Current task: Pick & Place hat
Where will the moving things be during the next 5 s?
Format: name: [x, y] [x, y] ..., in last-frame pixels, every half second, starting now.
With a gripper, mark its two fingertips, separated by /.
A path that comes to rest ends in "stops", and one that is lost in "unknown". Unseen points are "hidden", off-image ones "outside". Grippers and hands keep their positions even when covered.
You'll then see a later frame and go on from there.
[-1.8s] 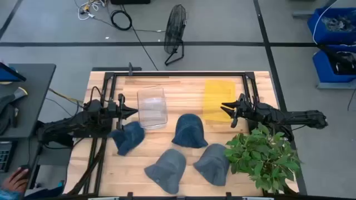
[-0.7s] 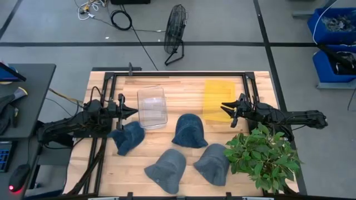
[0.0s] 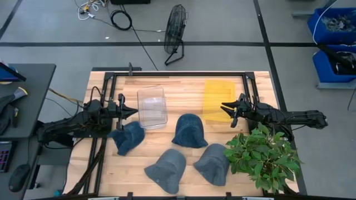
robot's left gripper: [138, 110]/[138, 111] [138, 110]/[138, 111] [138, 110]/[138, 111] [138, 110]/[138, 111] [138, 110]/[138, 111] [138, 110]/[138, 111] [138, 110]/[138, 111] [135, 108]/[135, 108] [129, 96]/[129, 98] [130, 87]/[133, 92] [143, 92]/[145, 97]

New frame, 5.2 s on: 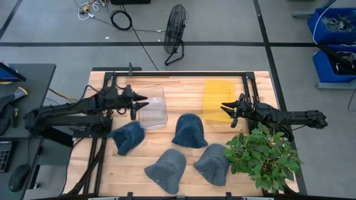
blue denim hat: [127, 138] [127, 138] [127, 138] [127, 137] [128, 137] [128, 137] [140, 121] [152, 105] [153, 102] [151, 102] [150, 103]
robot's left gripper: [148, 99]/[149, 103] [137, 104]/[137, 109] [121, 118]/[122, 122] [125, 126]/[126, 131] [125, 128]/[126, 134] [127, 131]/[127, 131] [128, 132]/[128, 132] [145, 104]/[146, 104] [150, 94]/[150, 94] [148, 92]/[148, 92] [142, 100]/[142, 100]

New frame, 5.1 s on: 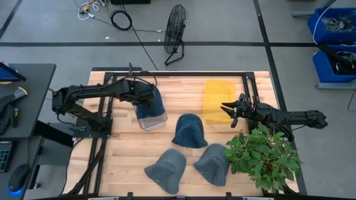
blue denim hat: [150, 103] [150, 105] [151, 107] [151, 108] [150, 108] [144, 111] [138, 113] stops
clear plastic container: [150, 109] [149, 109] [149, 109] [149, 110] [148, 110] [142, 112] [137, 114] stops
robot's left gripper: [141, 101]/[142, 101] [140, 101]/[143, 102] [150, 95]/[153, 98] [163, 98]/[163, 98] [160, 101]/[160, 101] [152, 104]/[152, 104] [145, 106]/[145, 106] [162, 107]/[162, 108] [180, 117]/[181, 122] [183, 126]/[184, 131] [179, 126]/[181, 131]

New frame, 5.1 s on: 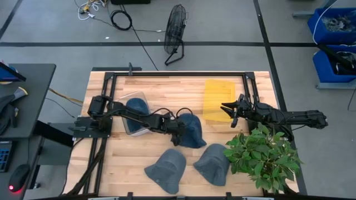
blue denim hat: [137, 114] [137, 114] [137, 114] [137, 114] hidden [137, 114] [137, 114] [137, 114] [144, 111] [152, 109] [155, 108]
blue denim hat: [189, 132] [181, 123] [152, 104] [140, 113] [136, 119] [136, 113] [131, 108] [133, 109] [141, 108] [150, 104] [153, 104]
clear plastic container: [136, 114] [136, 114] [136, 114] [136, 114] [136, 114] [136, 114] [136, 114] [136, 114] [143, 111] [151, 109] [154, 108]
robot's left gripper: [179, 126]/[181, 131] [176, 119]/[176, 120] [142, 105]/[142, 105] [125, 114]/[125, 114] [123, 121]/[123, 121] [124, 111]/[124, 112] [119, 107]/[119, 107] [123, 106]/[123, 106] [137, 104]/[137, 104] [141, 103]/[141, 103] [144, 101]/[144, 101]

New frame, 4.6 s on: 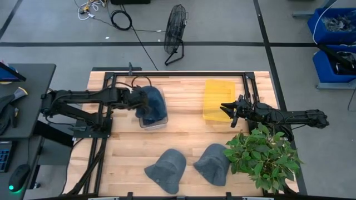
blue denim hat: [151, 103] [154, 104] [156, 103] [157, 104] [158, 105] [157, 108] [157, 113] [157, 116] stops
clear plastic container: [152, 108] [155, 108] [156, 107] [158, 107] [157, 107] [156, 109] [156, 114] [156, 117] stops
robot's left gripper: [143, 102]/[143, 102] [144, 101]/[144, 101] [147, 100]/[147, 100] [149, 102]/[149, 102] [154, 102]/[154, 102] [153, 106]/[153, 106] [149, 114]/[149, 115] [148, 116]/[149, 116] [145, 116]/[147, 120] [151, 101]/[153, 104] [154, 105]/[155, 106]
robot's right gripper: [220, 107]/[221, 104] [220, 105]/[220, 105] [208, 100]/[208, 100] [184, 103]/[184, 103] [175, 103]/[175, 103] [173, 106]/[173, 106] [170, 104]/[170, 104] [168, 106]/[168, 106] [172, 100]/[172, 100] [168, 110]/[168, 110] [168, 108]/[168, 108]

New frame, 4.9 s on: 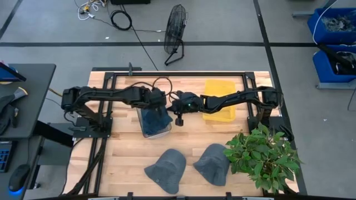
blue denim hat: [155, 116] [155, 116] [155, 117] [152, 119] [150, 121] stops
clear plastic container: [154, 117] [154, 117] [154, 117] [151, 119] [148, 122] stops
gray hat: [213, 164] [213, 164] [213, 164] [213, 164] [213, 164] [213, 164] [213, 164] [213, 164] [213, 164] [212, 162] [209, 154]
robot's left gripper: [155, 102]/[156, 104] [145, 110]/[145, 110] [154, 104]/[154, 104] [151, 111]/[151, 111] [152, 109]/[152, 109] [155, 111]/[155, 111] [154, 105]/[156, 109] stops
robot's right gripper: [167, 110]/[167, 110] [170, 107]/[170, 106] [169, 107]/[169, 107] [170, 109]/[170, 109] [170, 108]/[170, 108] [190, 110]/[190, 110] [204, 138]/[203, 133] [213, 156]/[212, 150] [212, 160]/[211, 155] [212, 156]/[211, 151] [208, 149]/[208, 149]

